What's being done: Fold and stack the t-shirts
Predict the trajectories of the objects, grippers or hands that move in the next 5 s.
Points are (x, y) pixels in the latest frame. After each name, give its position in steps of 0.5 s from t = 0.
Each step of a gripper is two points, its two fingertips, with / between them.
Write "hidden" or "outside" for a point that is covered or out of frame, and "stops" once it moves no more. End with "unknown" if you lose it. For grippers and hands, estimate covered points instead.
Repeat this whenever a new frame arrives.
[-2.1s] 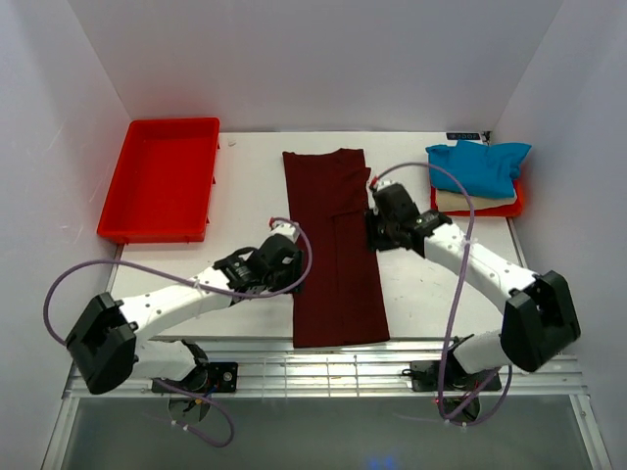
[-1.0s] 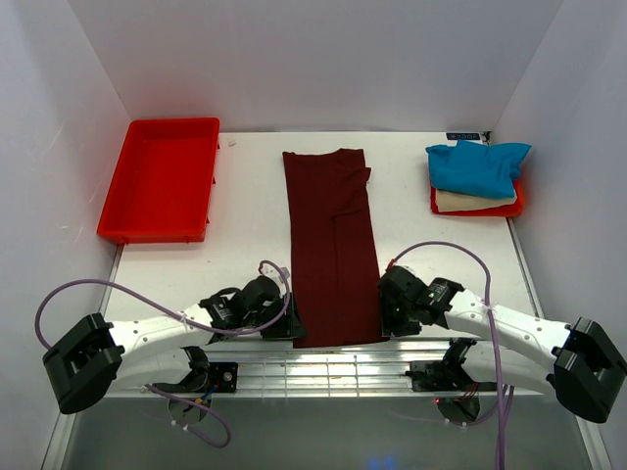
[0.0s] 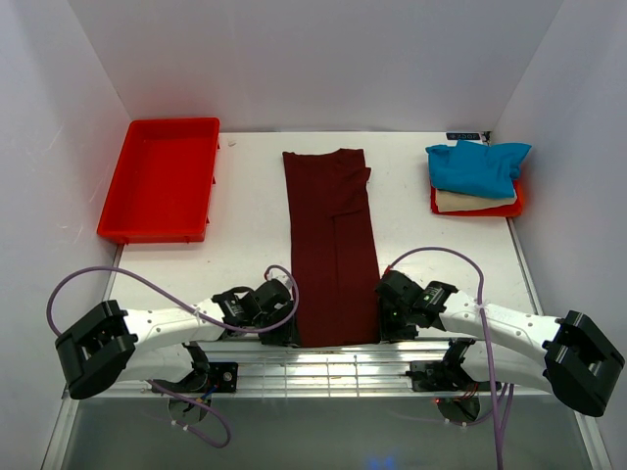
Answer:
dark red t-shirt: (334, 249) (334, 249) (334, 249) (334, 249) (333, 239) (332, 229) (332, 223) (332, 217) stops
robot's left gripper: (288, 342)/(301, 342) (294, 338)/(305, 338) (298, 340)/(302, 341) (300, 342)/(300, 342) (317, 309)/(317, 309) (306, 278)/(306, 278) (305, 244)/(305, 244) (304, 238)/(304, 238) (300, 234)/(301, 234) (283, 220)/(300, 218) (281, 240)/(298, 236)
robot's right gripper: (379, 339)/(390, 339) (379, 339)/(389, 339) (382, 338)/(385, 338) (384, 339)/(384, 339) (375, 312)/(375, 312) (368, 272)/(368, 272) (366, 240)/(366, 240) (365, 230)/(365, 230) (365, 229)/(365, 229) (368, 208)/(379, 206) (369, 222)/(382, 220)

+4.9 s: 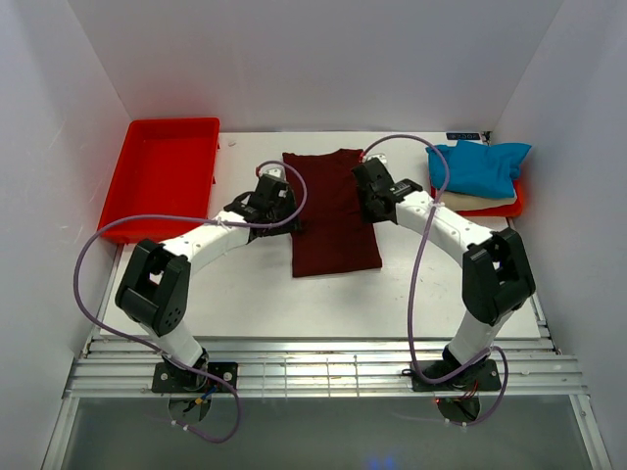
dark red t-shirt: (331, 214) (331, 214) (332, 215) (334, 218) (334, 218) (334, 218) (337, 221) (346, 231) (345, 250) (345, 237) (346, 233)
robot's left gripper: (282, 229)/(300, 226) (293, 247)/(309, 244) (295, 255)/(310, 252) (295, 266)/(311, 263) (290, 273)/(316, 268) (297, 278)/(322, 273) (309, 281)/(312, 281) (309, 292)/(309, 292) (306, 308)/(306, 308) (306, 275)/(306, 275) (305, 245)/(305, 245)
robot's right gripper: (370, 216)/(382, 214) (357, 248)/(368, 247) (366, 258)/(377, 257) (371, 263)/(386, 262) (365, 266)/(390, 263) (364, 269)/(388, 267) (370, 269)/(376, 269) (379, 290)/(380, 290) (383, 309)/(384, 308) (384, 268)/(386, 268) (381, 243)/(382, 243)

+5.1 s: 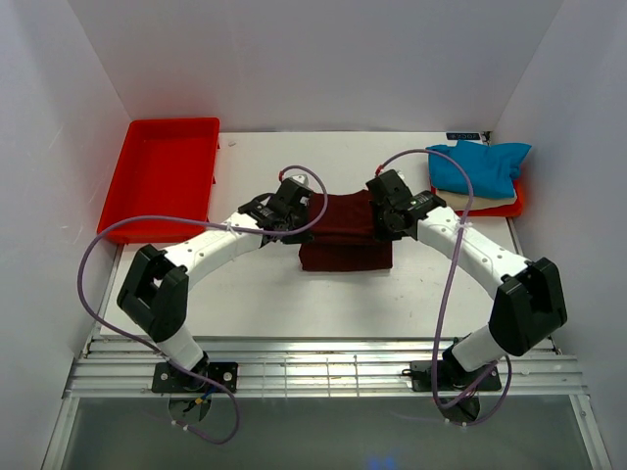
dark red t-shirt: (346, 232) (348, 226) (345, 213) (342, 201) (337, 198) (337, 198) (337, 198) (338, 204) (338, 210) (336, 213) (335, 224)
robot's left gripper: (307, 238)/(307, 238) (313, 223)/(313, 223) (309, 211)/(309, 211) (305, 202)/(305, 202) (270, 192)/(290, 186) (295, 168)/(314, 161) (319, 200)/(336, 196) (317, 210)/(333, 209) (324, 222)/(338, 223) (323, 226)/(337, 227) (319, 232)/(332, 234)
robot's right gripper: (382, 236)/(384, 236) (383, 218)/(385, 218) (378, 202)/(379, 202) (372, 181)/(373, 181) (359, 158)/(375, 158) (361, 162)/(381, 162) (366, 180)/(390, 181) (367, 196)/(388, 199) (360, 200)/(379, 202) (347, 200)/(365, 198) (343, 222)/(362, 218)

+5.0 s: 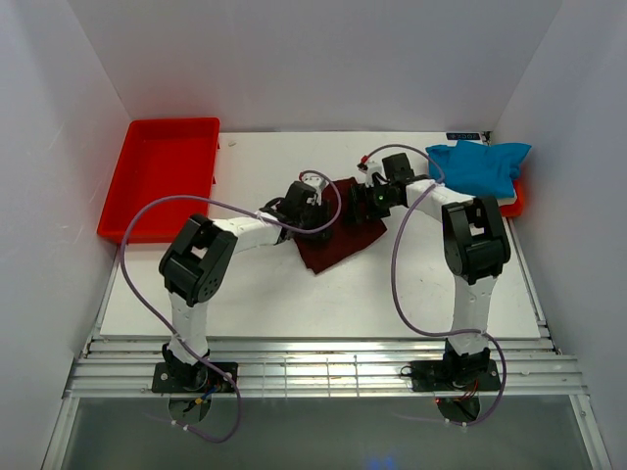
dark red t-shirt: (335, 225) (324, 242) (322, 256) (320, 269) (318, 276) (318, 276) (317, 272) (310, 257) (308, 252) (309, 251) (314, 251)
robot's left gripper: (318, 233)/(332, 234) (306, 247)/(320, 249) (310, 259)/(314, 260) (311, 280)/(312, 280) (309, 241)/(317, 243) (290, 287)/(290, 287) (288, 292)/(288, 292) (273, 262)/(273, 262) (281, 234)/(281, 234) (284, 251)/(284, 251) (294, 252)/(294, 252)
robot's right gripper: (343, 224)/(362, 221) (357, 262)/(380, 259) (355, 242)/(380, 239) (356, 241)/(381, 238) (363, 241)/(387, 239) (363, 238)/(387, 236) (359, 236)/(379, 236) (356, 237)/(374, 238) (353, 251)/(372, 252) (328, 256)/(347, 257) (318, 251)/(335, 251)

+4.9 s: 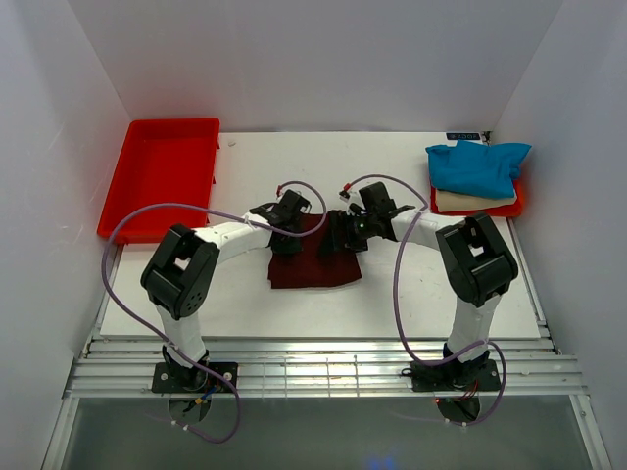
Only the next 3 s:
dark red t-shirt: (313, 251) (315, 251) (356, 206) (413, 168) (456, 157) (478, 158) (475, 165)
robot's left gripper: (293, 251)/(293, 251) (294, 253)/(294, 253) (296, 224)/(296, 224) (277, 263)/(277, 263) (272, 271)/(272, 271) (271, 272)/(271, 272) (269, 266)/(278, 265)
robot's right gripper: (318, 252)/(337, 253) (329, 253)/(331, 253) (366, 201)/(370, 200) (419, 159)/(423, 158) (471, 148)/(475, 147) (500, 152)/(505, 152) (495, 138)/(531, 140)

